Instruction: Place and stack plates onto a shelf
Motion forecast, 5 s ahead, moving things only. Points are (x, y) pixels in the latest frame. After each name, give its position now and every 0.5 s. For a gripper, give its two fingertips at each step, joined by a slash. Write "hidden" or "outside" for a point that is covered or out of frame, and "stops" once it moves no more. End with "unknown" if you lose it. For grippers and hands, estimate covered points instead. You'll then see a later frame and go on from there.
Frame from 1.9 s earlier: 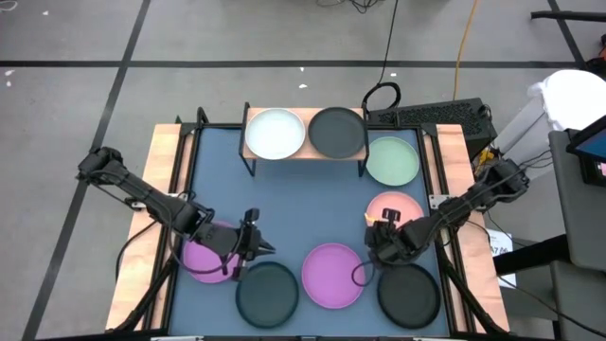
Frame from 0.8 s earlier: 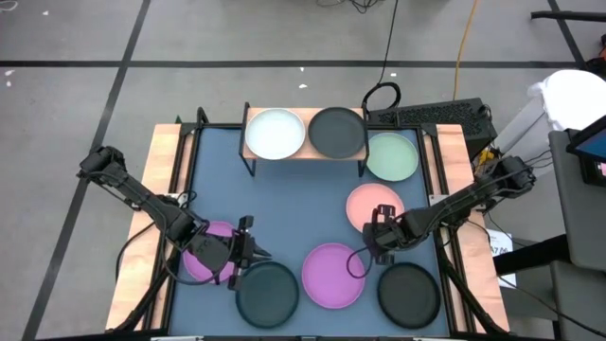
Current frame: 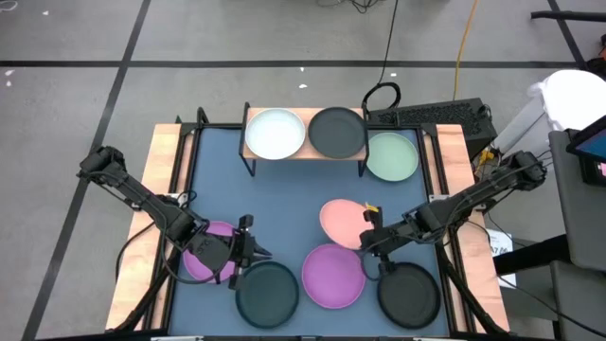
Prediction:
pink plate: (348, 224) (332, 220) (320, 189) (330, 144) (332, 124) (322, 133) (327, 130) (332, 123) (332, 122) (326, 132) (326, 124)
robot's left gripper: (272, 256)/(271, 259) (272, 256)/(271, 259) (272, 253)/(272, 256) (273, 251)/(273, 254) (275, 247)/(275, 250) stops
robot's right gripper: (358, 250)/(358, 250) (347, 248)/(347, 248) (334, 219)/(334, 219) (332, 176)/(332, 176) (332, 157)/(332, 157) (325, 170)/(325, 170) (330, 158)/(330, 158) (333, 155)/(333, 155) (333, 153)/(333, 153) (330, 161)/(330, 161) (328, 157)/(328, 157)

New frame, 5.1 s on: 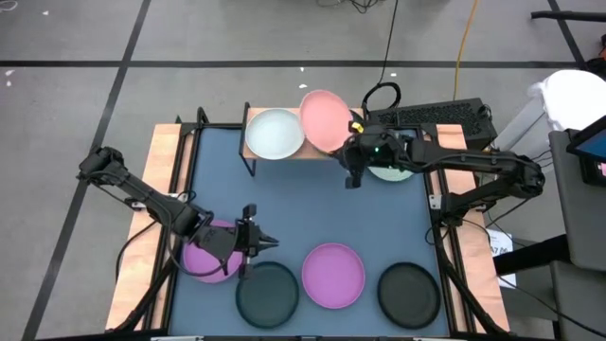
pink plate: (327, 121) (331, 118) (332, 118) (336, 120) (338, 122) (339, 126) (336, 131) stops
robot's right gripper: (329, 151)/(329, 151) (330, 146)/(330, 146) (330, 147)/(330, 146) (335, 149)/(335, 148) (336, 150)/(336, 150) (337, 152)/(337, 150) (336, 158)/(337, 150) (345, 149)/(346, 147) (352, 149)/(352, 149) (352, 147)/(352, 147) (347, 165)/(347, 165)

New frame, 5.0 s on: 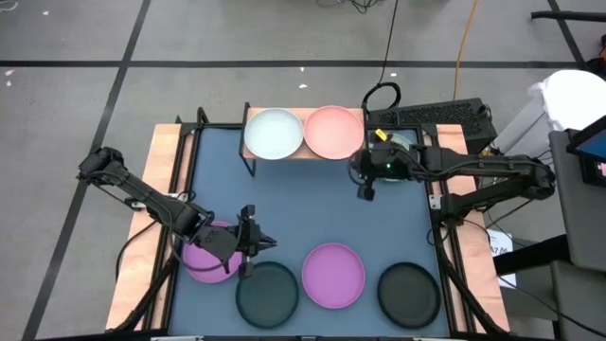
dark teal plate: (267, 295) (267, 295) (267, 295) (267, 295) (267, 295) (268, 294) (269, 276) (272, 235) (276, 186) (280, 144) (279, 124)
robot's left gripper: (277, 243)/(277, 246) (267, 280)/(267, 283) (247, 313)/(244, 323) (244, 313)/(237, 328) (242, 307)/(235, 321) (245, 303)/(238, 314) (246, 301)/(246, 302) (260, 276)/(260, 277) (270, 220)/(270, 220) (277, 177)/(277, 178) (277, 153)/(277, 153)
robot's right gripper: (347, 165)/(347, 165) (347, 182)/(347, 182) stops

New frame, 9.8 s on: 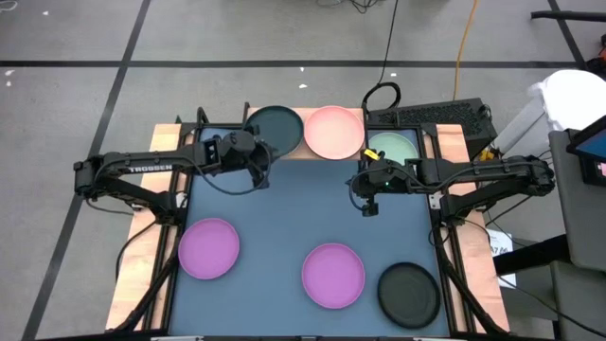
purple plate: (333, 276) (333, 276) (333, 276) (333, 276) (333, 276) (333, 276) (333, 276) (333, 276) (333, 273) (331, 262) (329, 251)
robot's left gripper: (278, 151)/(279, 157) (283, 151)/(284, 158) (284, 134)/(285, 139) (274, 164)/(275, 169) (260, 208)/(261, 213) (244, 236)/(245, 241) (238, 247)/(239, 252) (240, 243)/(241, 248) stops
robot's right gripper: (345, 182)/(345, 182) (345, 182)/(345, 182) (345, 182)/(345, 182) (345, 182)/(345, 182) (345, 183)/(345, 183) (345, 205)/(345, 205) (350, 226)/(350, 226) (359, 265)/(358, 262) (366, 284)/(360, 276) (362, 284)/(361, 283) (353, 279)/(353, 279)

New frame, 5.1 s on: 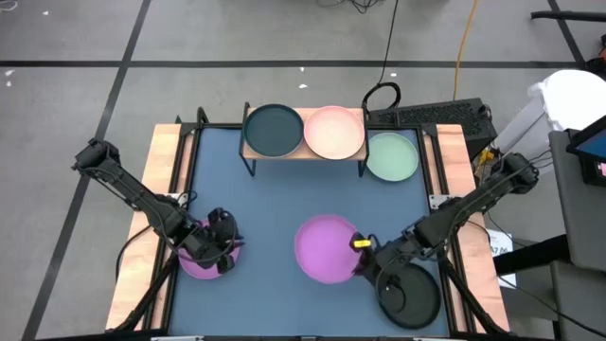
purple plate: (329, 249) (328, 205) (331, 164) (340, 135) (341, 122) (338, 125) (336, 127) stops
robot's left gripper: (243, 239)/(244, 244) (254, 237)/(255, 242) (263, 233)/(263, 238) stops
robot's right gripper: (352, 274)/(351, 274) (343, 235)/(343, 235) (340, 196)/(340, 196) (343, 167)/(343, 167) (341, 152)/(341, 152) (339, 152)/(339, 152) (335, 157)/(335, 156) (333, 154)/(333, 154) (333, 156)/(334, 152) (342, 152)/(343, 145) (347, 166)/(348, 159)

